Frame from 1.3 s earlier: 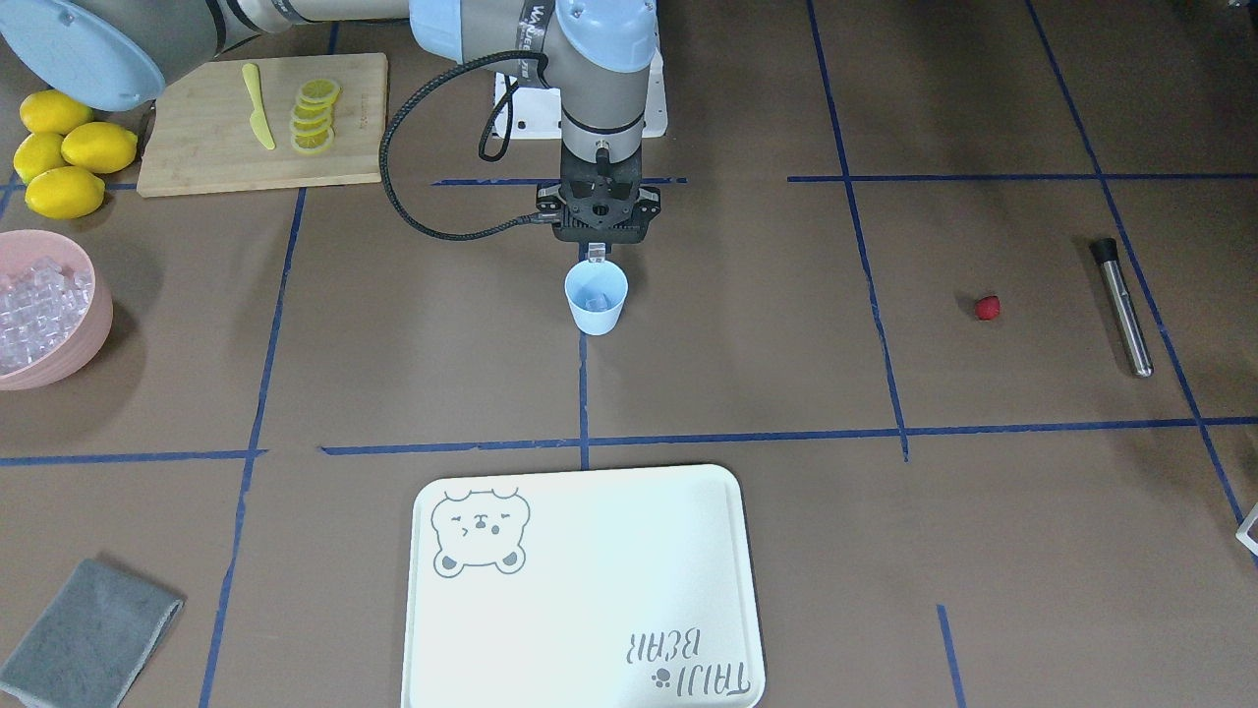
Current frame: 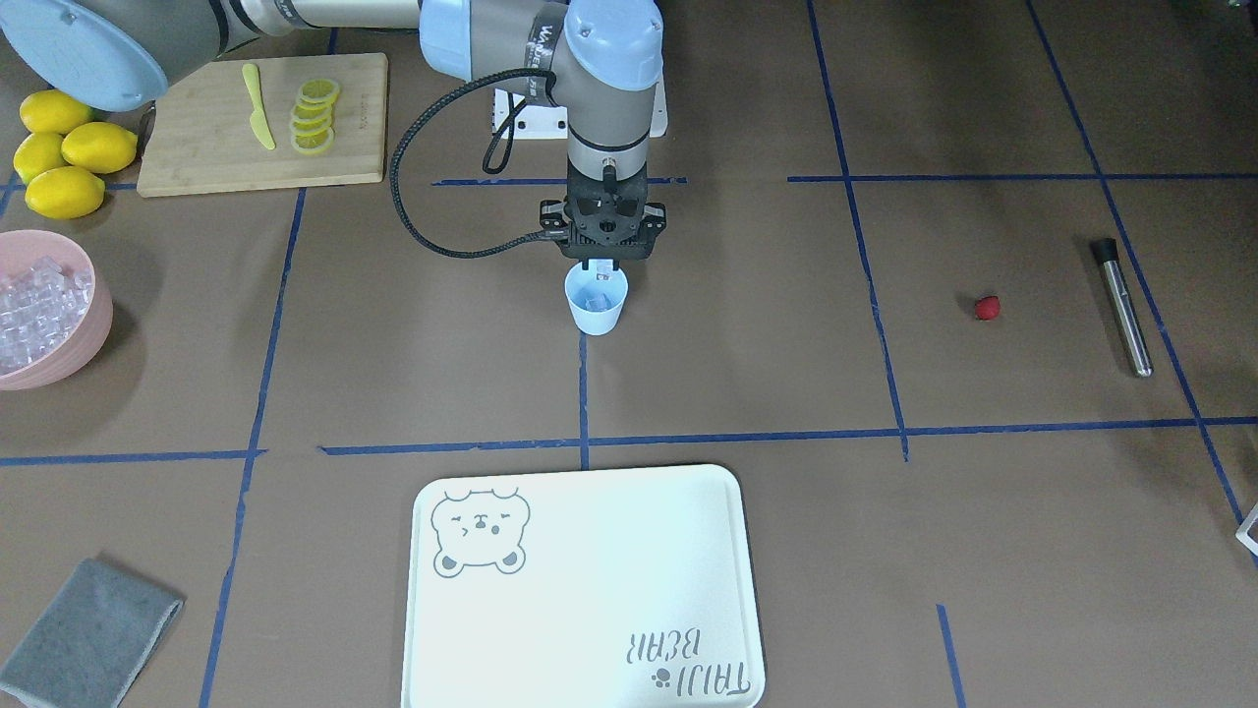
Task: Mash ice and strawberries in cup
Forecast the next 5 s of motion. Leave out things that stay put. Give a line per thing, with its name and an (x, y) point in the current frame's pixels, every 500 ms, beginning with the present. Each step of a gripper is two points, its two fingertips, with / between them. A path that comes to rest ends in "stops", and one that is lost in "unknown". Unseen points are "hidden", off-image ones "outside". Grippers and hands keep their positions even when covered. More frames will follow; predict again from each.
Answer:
clear ice cube: (601, 273) (599, 282) (596, 291) (594, 300) stops
robot's left gripper: outside outside outside outside/(1197, 265) (1158, 293)/(1090, 294) (1056, 299)/(994, 305) (1006, 296)/(947, 303) (1004, 300)/(948, 307) stops
robot's right gripper: (612, 268)/(589, 267) (637, 262)/(567, 261) (632, 268)/(557, 266) (568, 269)/(487, 271) (407, 282)/(316, 294) (187, 307)/(84, 328) (108, 308)/(1, 329) stops

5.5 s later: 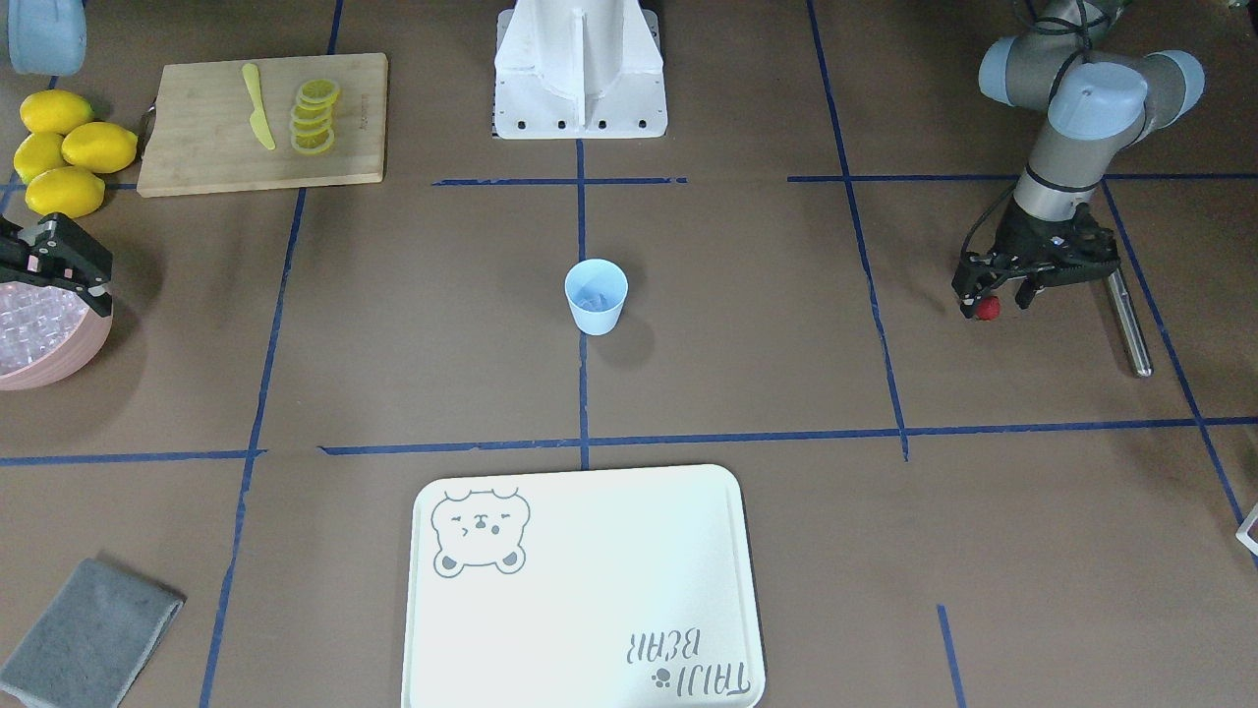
red strawberry: (987, 307) (988, 307) (988, 307) (998, 309) (1001, 310) (852, 291) (740, 278) (688, 276) (637, 273) (602, 277) (611, 293)
robot's left gripper: (1016, 307)/(965, 315) (1015, 311)/(964, 320) (1011, 313)/(968, 321) (1000, 316)/(980, 320) (1012, 321)/(992, 326) (901, 315)/(878, 322) (713, 281)/(691, 288) (638, 283)/(616, 290) (616, 270)/(594, 276) (611, 277)/(588, 283) (617, 275)/(579, 284)
robot's right gripper: (104, 309)/outside (103, 309)/outside (103, 309)/outside (104, 309)/outside (76, 310)/outside outside outside outside stops

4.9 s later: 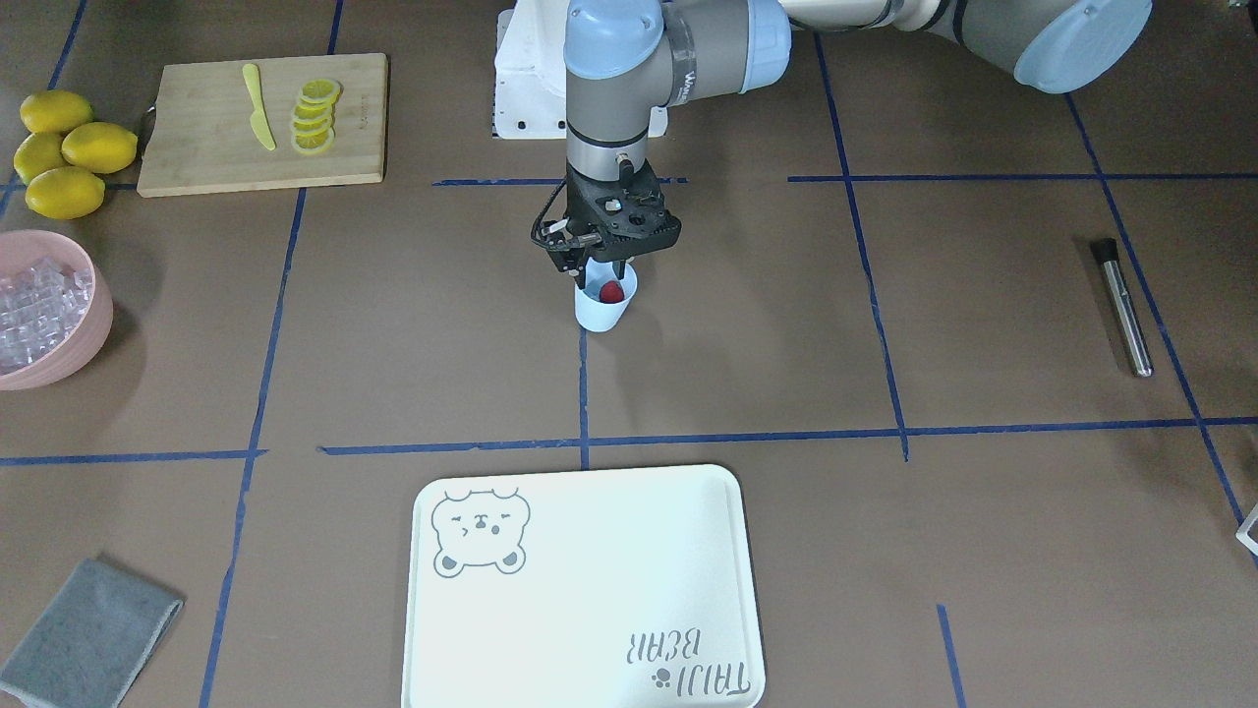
robot's left gripper: (614, 276)/(582, 284) (638, 268)/(568, 283) (714, 280)/(639, 292) (860, 304)/(781, 311) (1010, 317)/(927, 316) (1156, 305)/(1072, 300) (1194, 300)/(1118, 295) (1199, 323)/(1135, 324) (1176, 327)/(1116, 330) (1161, 327)/(1102, 329) (1158, 327)/(1099, 330)

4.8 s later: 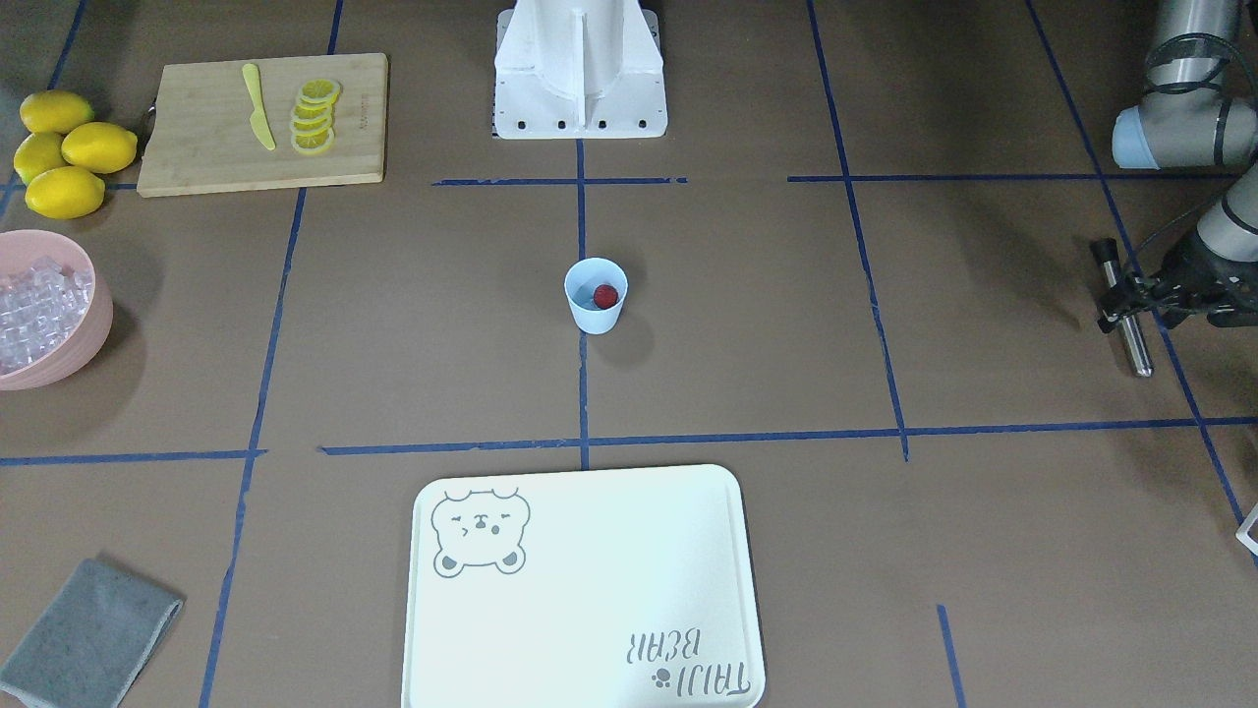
steel muddler with black tip: (1122, 307) (1122, 307) (1121, 307) (1120, 307) (1076, 310) (1027, 313) (949, 303) (820, 271) (703, 243) (668, 236) (632, 229)
robot's left gripper: (1160, 326)/(1101, 329) (1156, 327)/(1097, 330) (1148, 329)/(1100, 331) (1129, 332)/(1110, 333) (1125, 337)/(1104, 335) (1091, 333)/(1066, 325) (957, 336)/(929, 322) (798, 280)/(773, 260) (711, 264)/(689, 243) (649, 231)/(628, 211) (614, 218)/(592, 199)

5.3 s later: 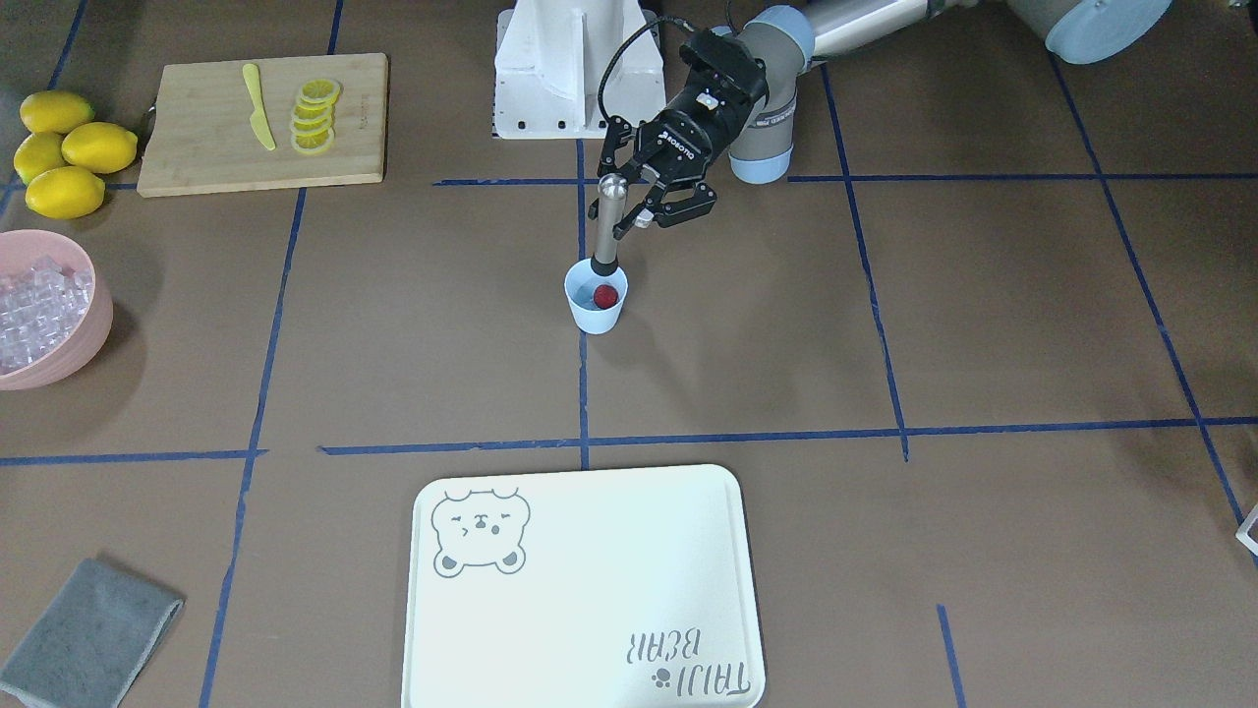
steel muddler with black tip: (607, 224) (604, 242) (601, 257) (598, 267) (598, 274) (599, 278) (626, 282) (668, 285) (709, 289) (831, 336) (941, 325)
robot's left gripper: (613, 234)/(591, 217) (606, 257)/(584, 240) (604, 267)/(583, 251) (597, 277)/(576, 261) (602, 287)/(582, 272) (603, 289)/(582, 273) (599, 274)/(578, 258) (604, 235)/(581, 215) (698, 295)/(675, 272) (837, 379)/(817, 363) (999, 355)/(984, 350)

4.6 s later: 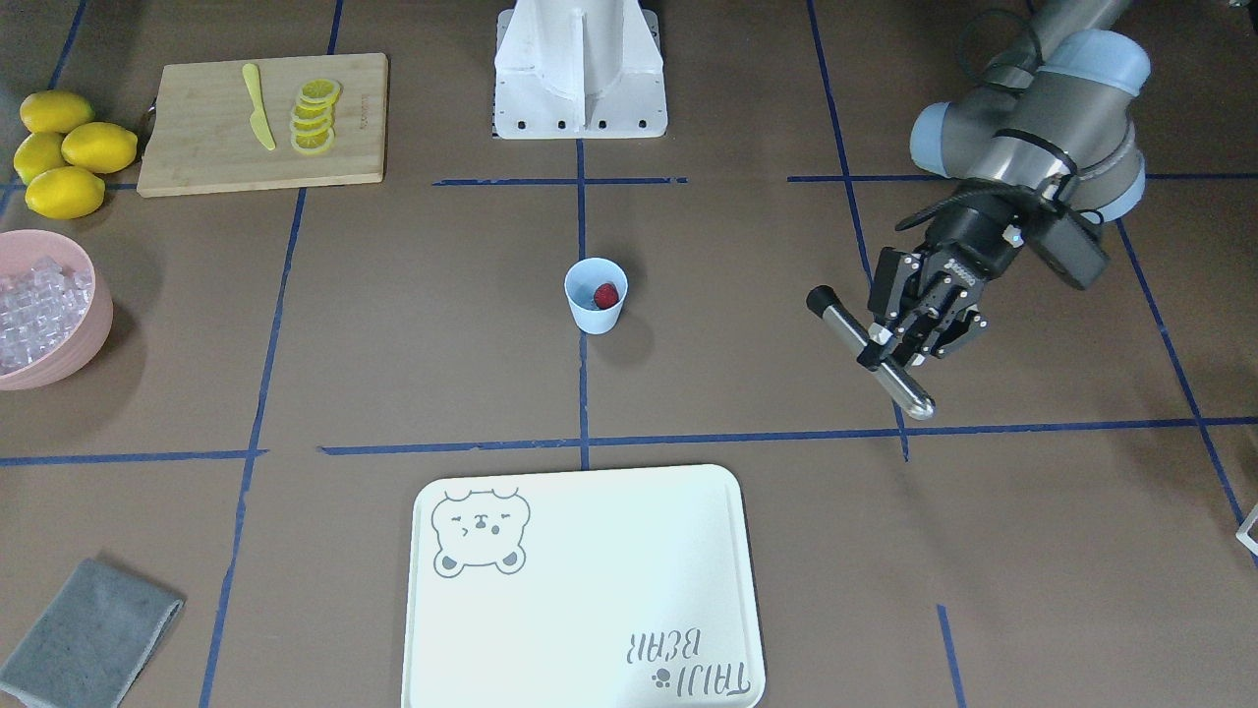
steel muddler with black tip: (871, 352) (969, 314) (1066, 275) (1107, 269) (1129, 274) (1131, 282) (1126, 290) (1121, 299) stops
robot's left gripper: (878, 383)/(860, 371) (1040, 338)/(1026, 335) (1090, 300)/(1076, 300) (1137, 298)/(1117, 298) (1146, 302)/(1126, 303) (1140, 306)/(1118, 308) (1137, 311)/(1116, 312) (1163, 314)/(1105, 317) (1174, 298)/(1103, 296) outside/(1221, 245) outside

